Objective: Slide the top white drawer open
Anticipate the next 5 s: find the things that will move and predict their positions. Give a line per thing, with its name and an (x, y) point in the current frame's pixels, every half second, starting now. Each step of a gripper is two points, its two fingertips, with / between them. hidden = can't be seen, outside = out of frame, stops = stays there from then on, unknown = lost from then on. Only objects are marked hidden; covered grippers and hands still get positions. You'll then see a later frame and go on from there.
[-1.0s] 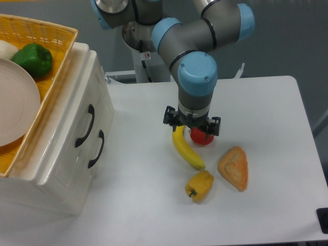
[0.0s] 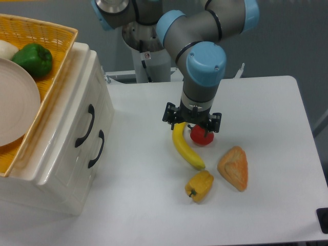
top white drawer: (43, 125) (43, 125) (43, 125) (43, 125) (43, 125) (42, 125) (41, 125) (40, 125) (45, 125) (63, 126) (78, 126)
gripper: (204, 134)/(174, 127) (191, 130)/(161, 125) (170, 129)/(140, 126) (133, 131)/(102, 128) (122, 131)/(90, 126) (119, 130)/(88, 125) (116, 131)/(85, 126) (117, 132)/(87, 127) (122, 132)/(91, 128) (141, 132)/(111, 129) (159, 130)/(128, 129)

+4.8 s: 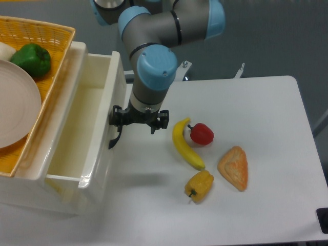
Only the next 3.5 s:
top white drawer: (73, 126) (84, 127) (87, 127) (89, 127) (89, 127) stops
gripper: (151, 131)/(121, 128) (161, 131)/(131, 129) (168, 131)/(138, 130) (165, 131)/(135, 129) (168, 131)/(139, 129) (167, 130)/(137, 128) (188, 128)/(159, 127) (217, 122)/(187, 117)

